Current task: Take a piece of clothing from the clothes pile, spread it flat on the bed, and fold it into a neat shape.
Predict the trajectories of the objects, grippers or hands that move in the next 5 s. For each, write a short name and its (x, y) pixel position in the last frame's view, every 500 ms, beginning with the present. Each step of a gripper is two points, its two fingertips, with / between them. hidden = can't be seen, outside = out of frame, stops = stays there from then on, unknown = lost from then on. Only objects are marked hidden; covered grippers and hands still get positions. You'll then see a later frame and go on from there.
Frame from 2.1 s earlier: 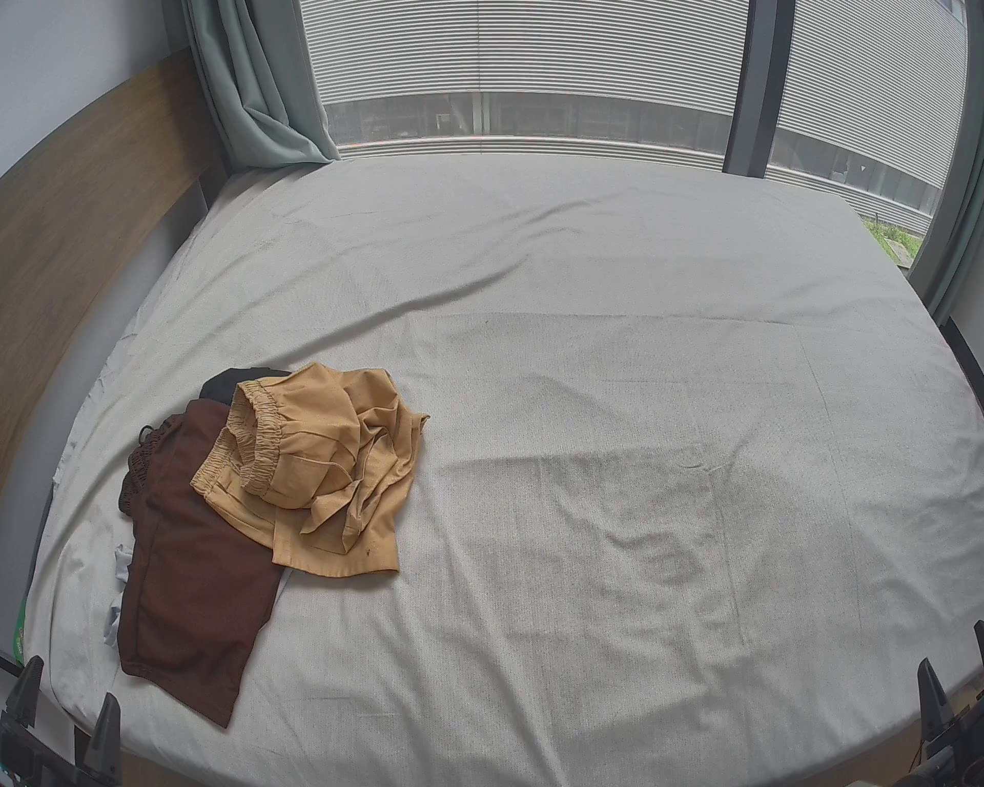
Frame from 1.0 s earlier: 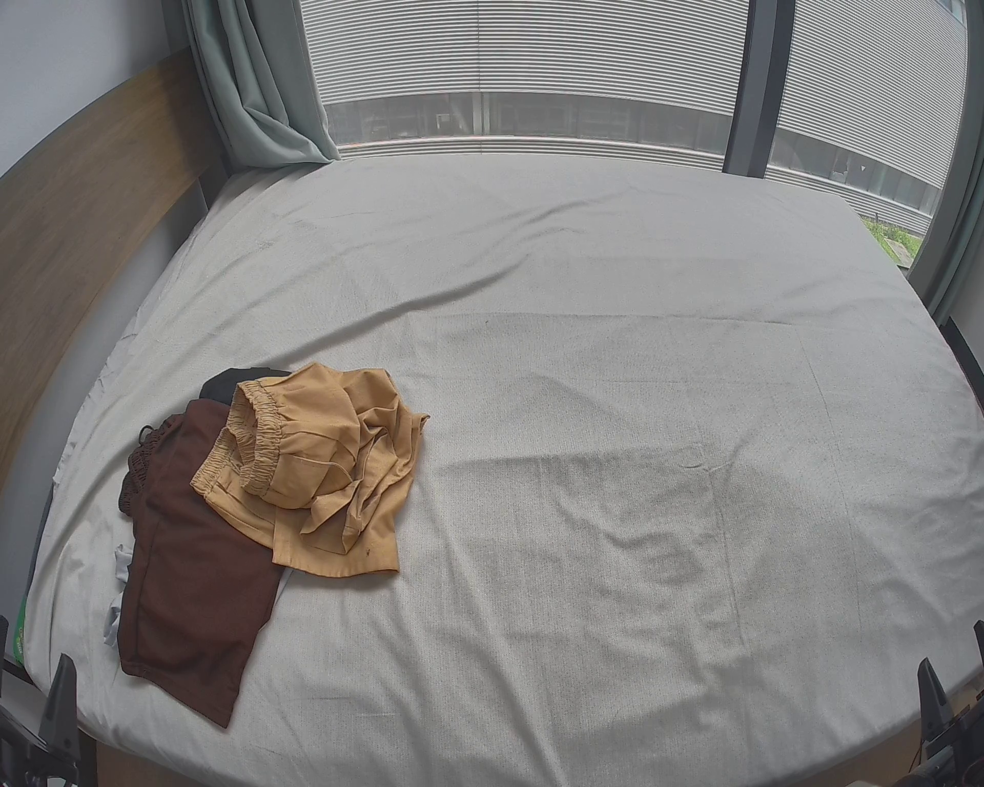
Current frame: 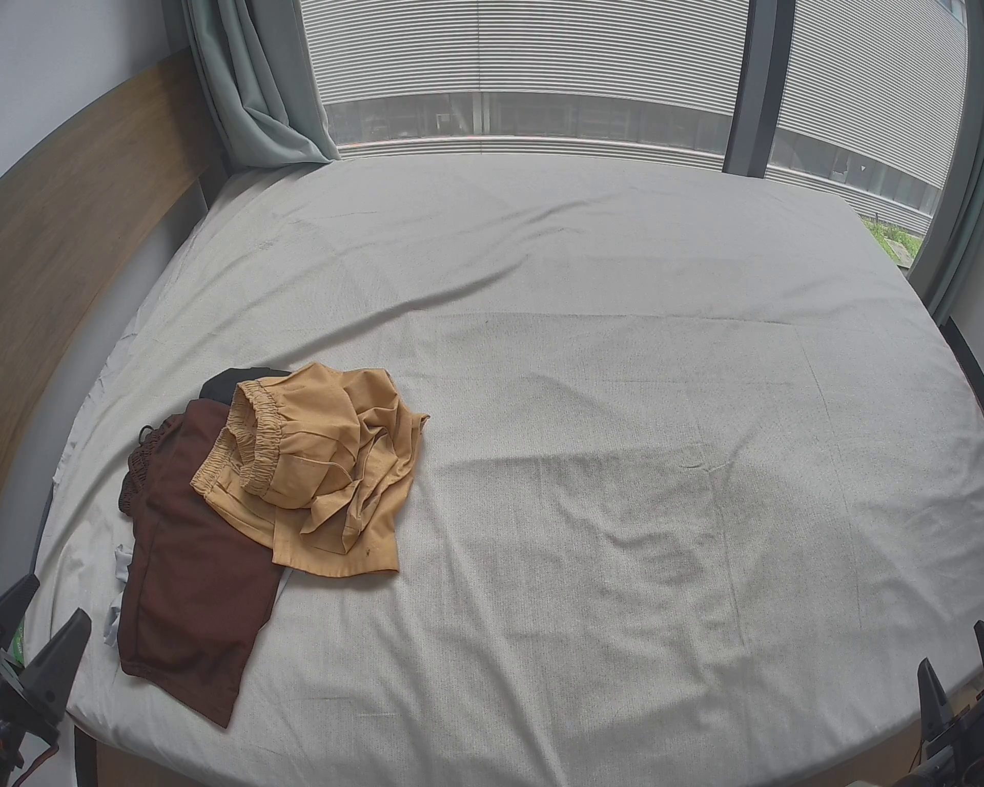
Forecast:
robot's left gripper: (37, 579)/(84, 615) (71, 551)/(119, 576) (106, 505)/(156, 522) (135, 480)/(188, 488) (151, 482)/(197, 487) (174, 461)/(218, 461) (191, 453)/(234, 450) (214, 445)/(255, 438) (230, 445)/(269, 436) (242, 437)/(281, 430) (271, 446)/(312, 442)

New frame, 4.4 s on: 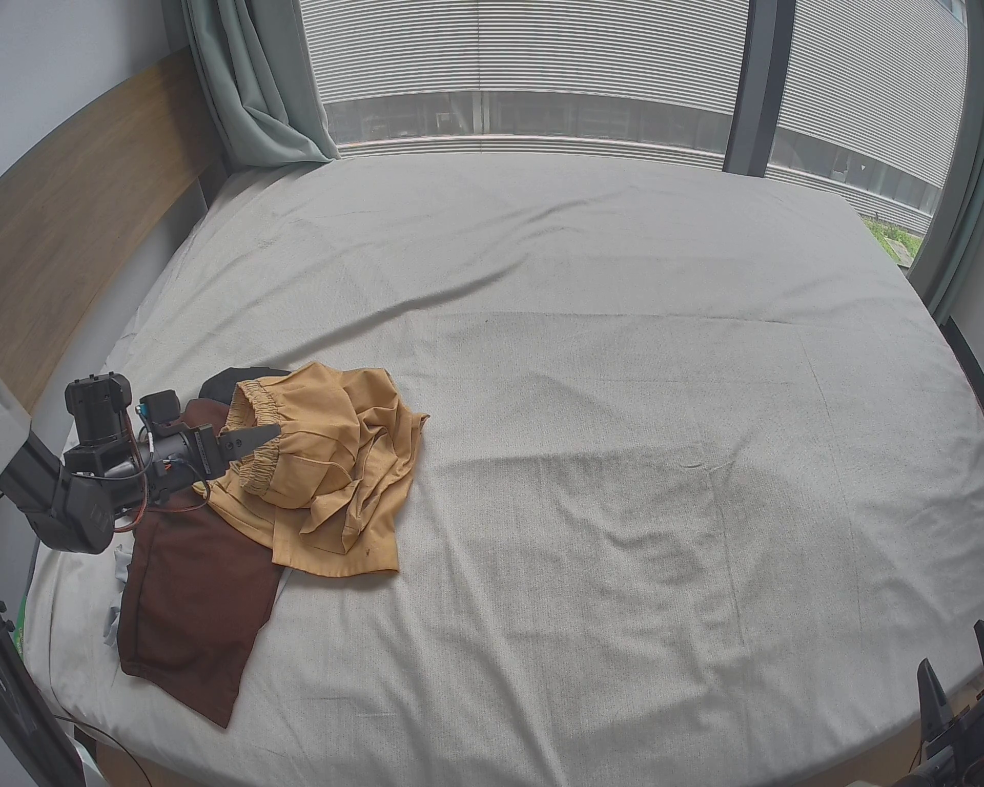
tan drawstring shorts: (318, 469) (318, 469) (318, 469) (319, 469) (320, 469) (321, 469) (323, 469) (324, 467) (327, 464) (333, 465) (339, 465)
robot's left gripper: (239, 439)/(278, 431) (266, 444)/(306, 440) (284, 447)/(325, 446) (295, 450)/(321, 449) (302, 452)/(305, 452) (294, 455)/(296, 455) (285, 453)/(287, 453) (281, 443)/(283, 443) (283, 426)/(285, 425) (294, 413)/(296, 412) (309, 415)/(311, 413)

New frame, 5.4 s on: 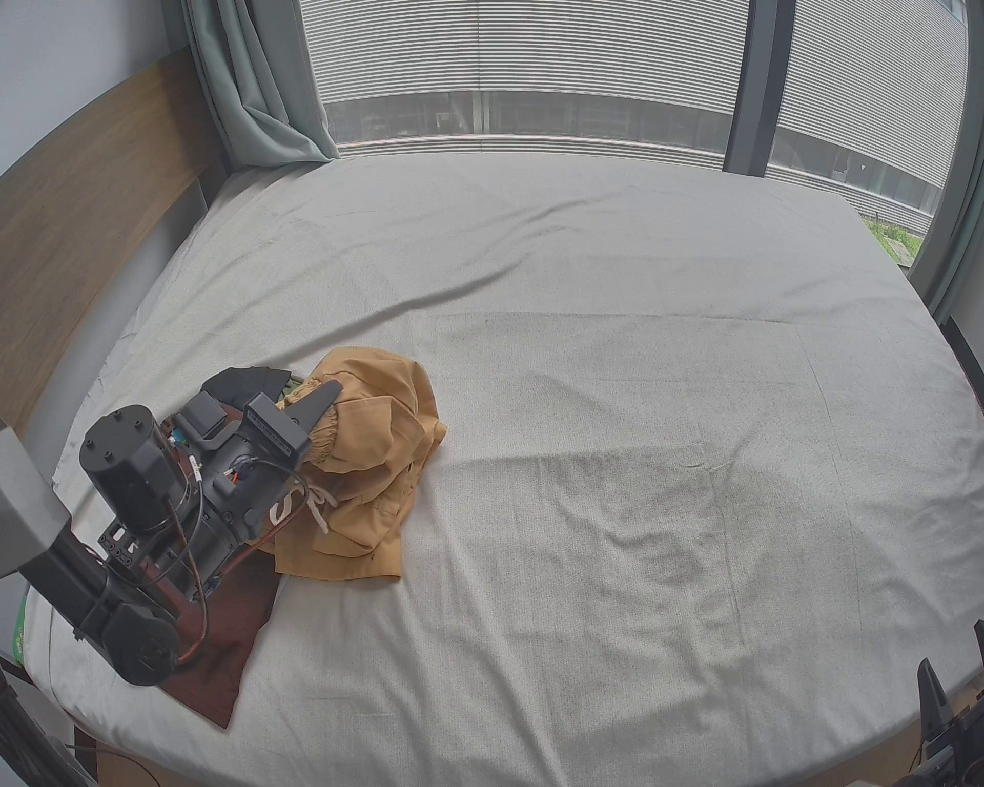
tan drawstring shorts: (346, 466) (368, 461) (407, 470) (459, 483) (487, 499) (509, 515) (579, 538) (681, 542) (690, 512) (632, 523) (590, 551)
robot's left gripper: (337, 393)/(338, 390) (375, 358)/(377, 354) (434, 368)/(436, 364) (539, 426)/(542, 423) (625, 441)/(628, 438) (664, 462)/(668, 459) (754, 446)/(758, 443) (837, 332)/(841, 327) (770, 261)/(774, 255) (595, 349)/(597, 345) (518, 422)/(521, 420)

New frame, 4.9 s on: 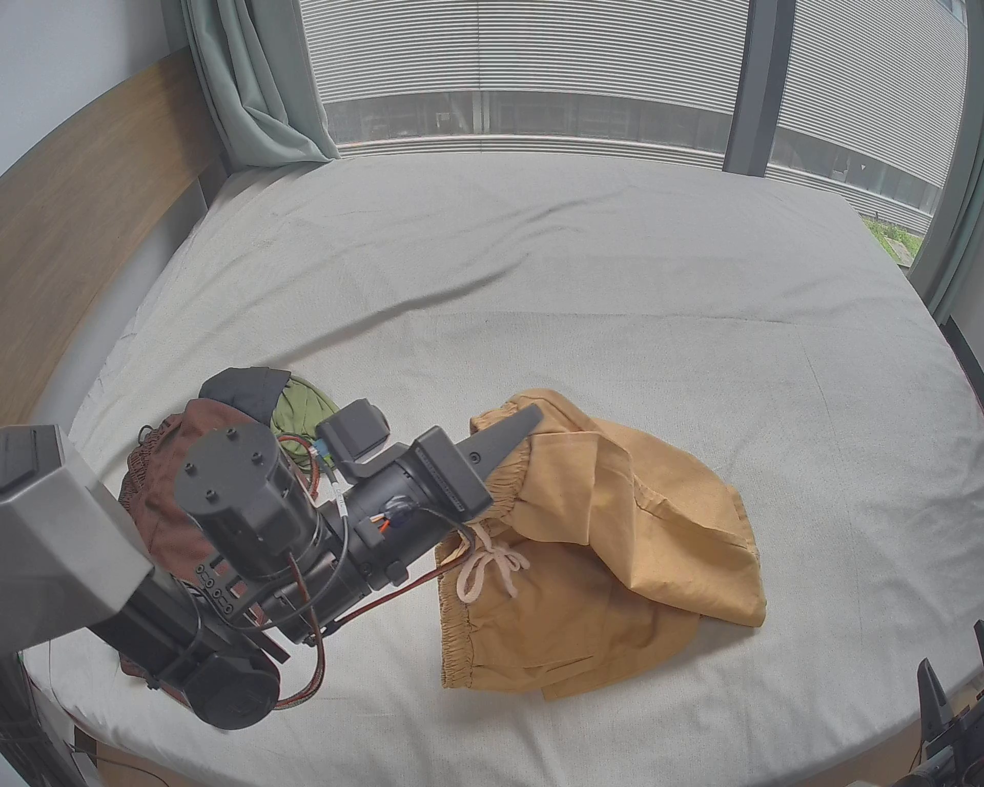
tan drawstring shorts: (593, 550) (575, 555) (559, 557) (543, 558) (531, 560) (525, 561) stops
robot's left gripper: (532, 418)/(535, 415) (459, 430)/(461, 428) (412, 431)/(415, 429) (372, 468)/(375, 469) (335, 488)/(338, 490) (332, 484)/(335, 486) (327, 483)/(329, 485) stops
robot's right gripper: (925, 660)/(978, 623) (925, 660)/(978, 623) (925, 660)/(978, 623) (925, 660)/(978, 623) (925, 660)/(978, 623) (925, 660)/(978, 623) (925, 660)/(978, 623) (955, 636)/outside outside (938, 483)/(978, 470) (886, 486)/(918, 469)

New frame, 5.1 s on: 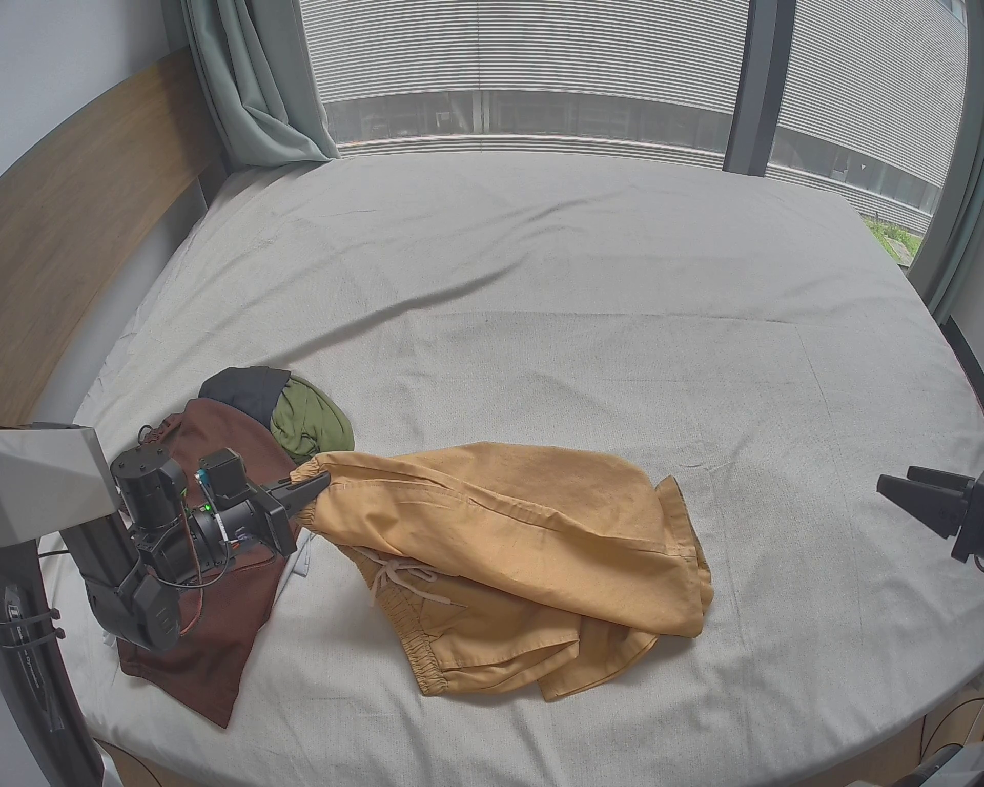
robot's right gripper: (882, 478)/(911, 468) (831, 484)/(857, 478) (804, 475)/(827, 483) (765, 492)/(792, 503) (734, 511)/(764, 523) (713, 519)/(742, 538) (695, 522)/(723, 543) (676, 534)/(704, 554) (668, 548)/(681, 558) (693, 537)/(694, 538) (690, 556)/(691, 557)

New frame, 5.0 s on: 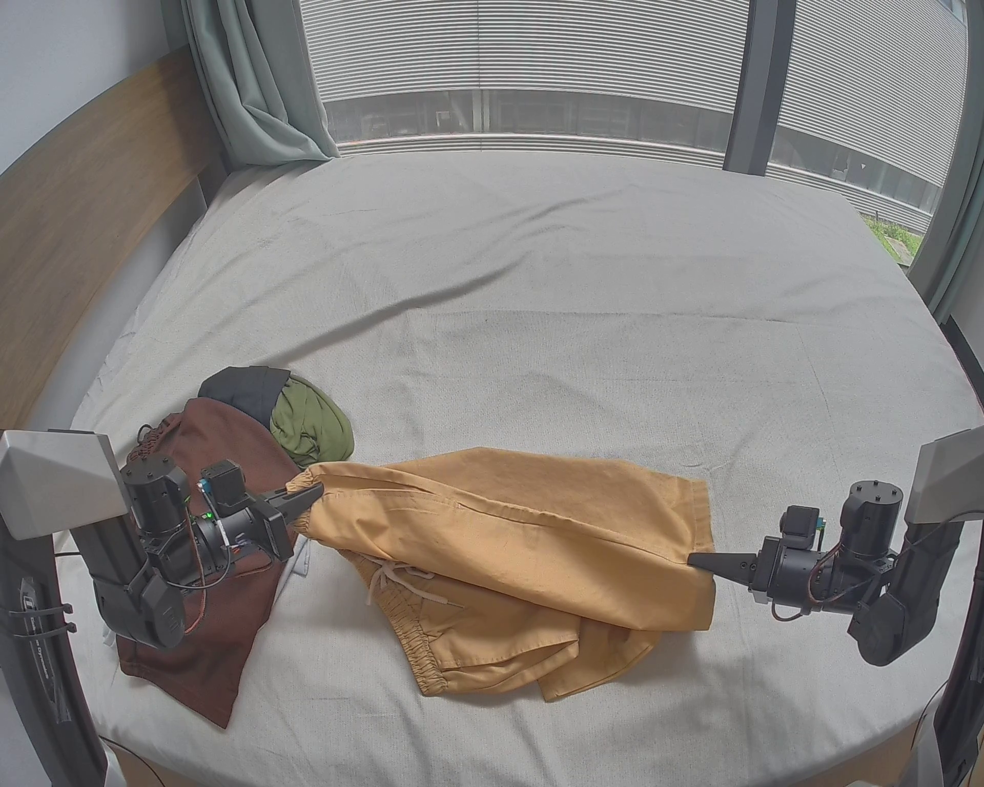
tan drawstring shorts: (521, 563) (520, 563) (520, 562) (521, 561) (522, 560) (523, 558) (520, 551) (514, 534) (508, 519) (505, 505) (503, 498)
robot's left gripper: (318, 487)/(321, 489) (319, 487)/(322, 489) (321, 488)/(324, 490) (323, 490)/(325, 491) (323, 490)/(325, 491) (322, 487)/(325, 489) (317, 468)/(319, 470) (302, 421)/(304, 423) (295, 394)/(298, 396) (292, 371)/(295, 372) (285, 358)/(288, 360)
robot's right gripper: (690, 556)/(691, 557) (671, 533)/(687, 549) (650, 537)/(667, 551) (643, 534)/(660, 546) (649, 535)/(655, 540) (653, 537)/(654, 538) (662, 519)/(663, 520) (682, 486)/(682, 486) (693, 465)/(694, 465) (705, 445)/(705, 445) (715, 422)/(715, 423)

